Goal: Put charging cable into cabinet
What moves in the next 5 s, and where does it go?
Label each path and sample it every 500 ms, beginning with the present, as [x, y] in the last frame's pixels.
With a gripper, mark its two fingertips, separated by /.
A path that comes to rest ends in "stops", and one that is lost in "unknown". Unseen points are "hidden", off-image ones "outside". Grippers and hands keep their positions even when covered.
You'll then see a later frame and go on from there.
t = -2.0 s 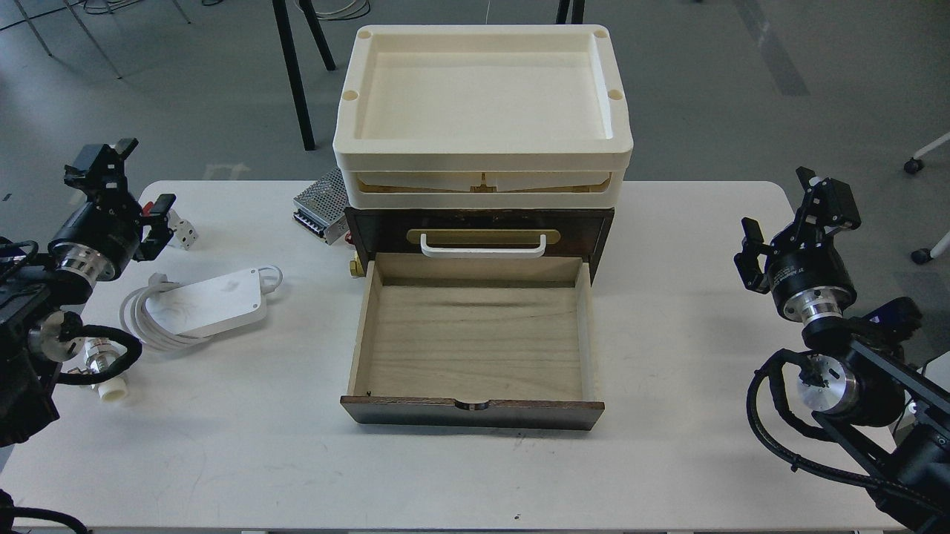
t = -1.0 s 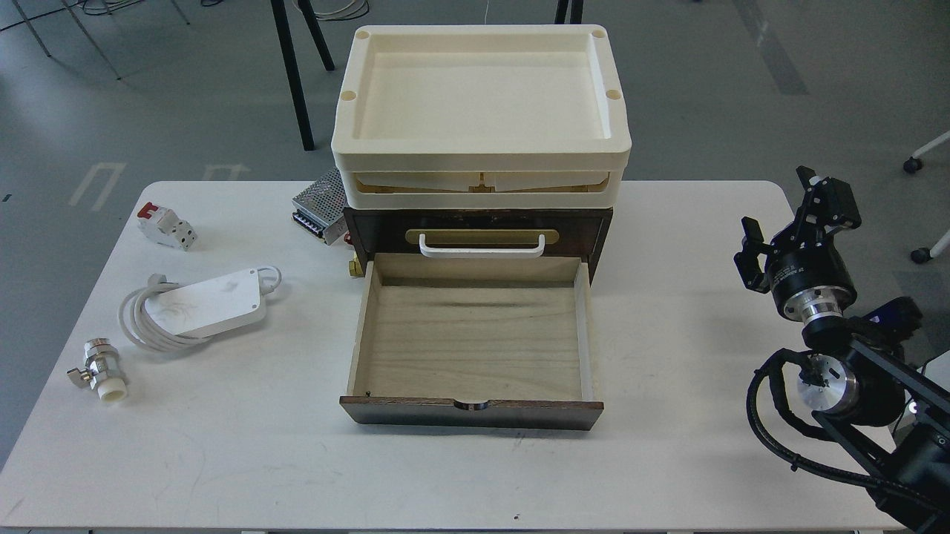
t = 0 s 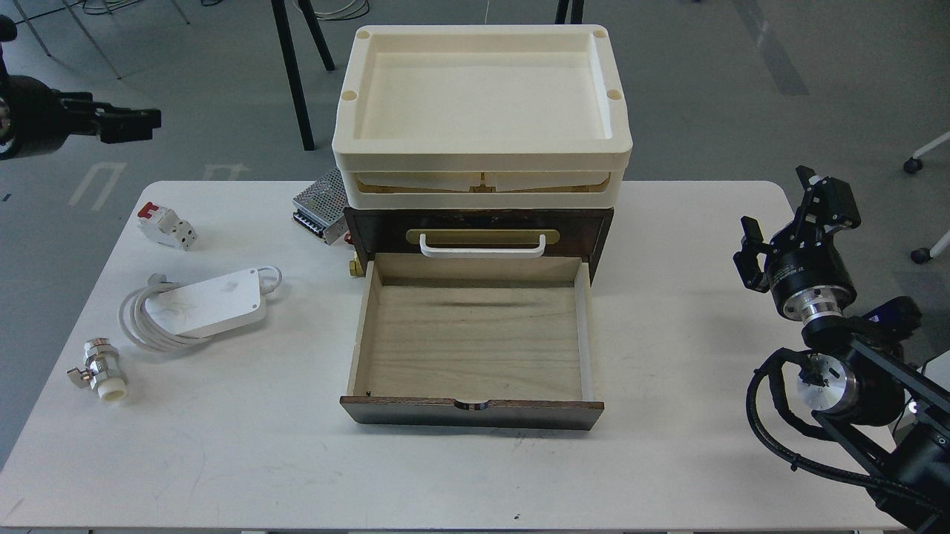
white power strip with coiled cable: [200, 307] [200, 307] [200, 307] [200, 307] [199, 310] [195, 316] [164, 284] [80, 125] hidden hidden hidden
robot's left gripper: [144, 148]/[77, 132] [142, 291]/[86, 261] [117, 325]/[56, 303] [144, 323]/[82, 310] [149, 327]/[121, 325] [129, 319]/[126, 319] [93, 291]/[90, 291] outside outside outside outside

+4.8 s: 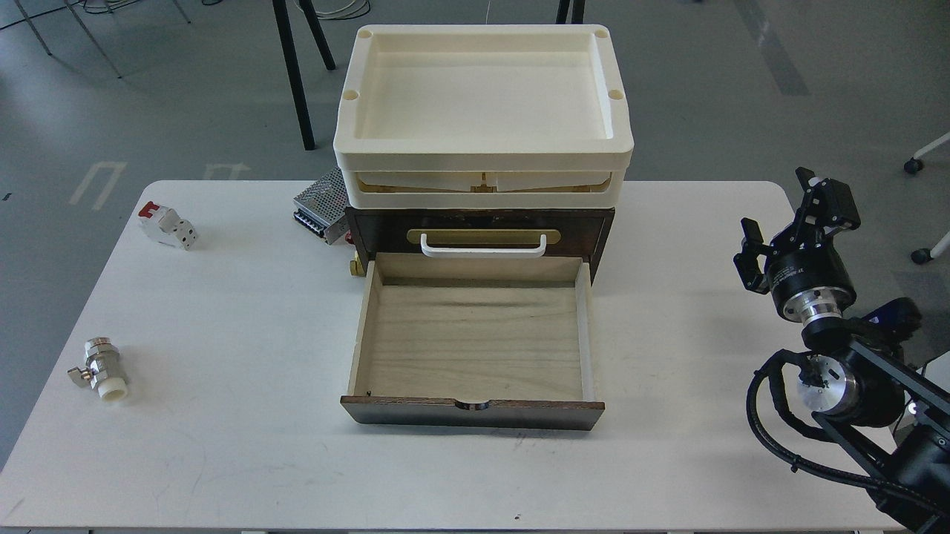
white power strip with coiled cable: hidden hidden [677, 139] [562, 276] [538, 307] [514, 337] [517, 338] [515, 334] [506, 337] stops
robot's left gripper: outside outside [607, 67]/[605, 66] [519, 216]/[517, 215] [490, 285]/[489, 284] [469, 300]/[467, 300] [475, 301]/[473, 301] [471, 297]/[466, 297] [477, 304]/[453, 303] [464, 303]/[438, 302] [379, 270]/[350, 277]

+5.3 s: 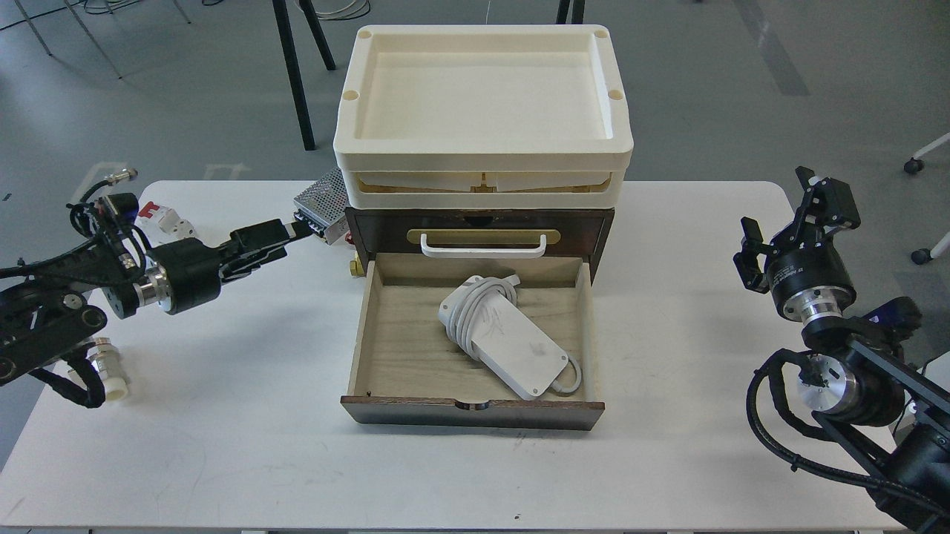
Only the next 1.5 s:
robot's left gripper: [299, 242]/[274, 267] [195, 188]/[213, 241] [177, 170]/[219, 220] [189, 171]/[231, 221]

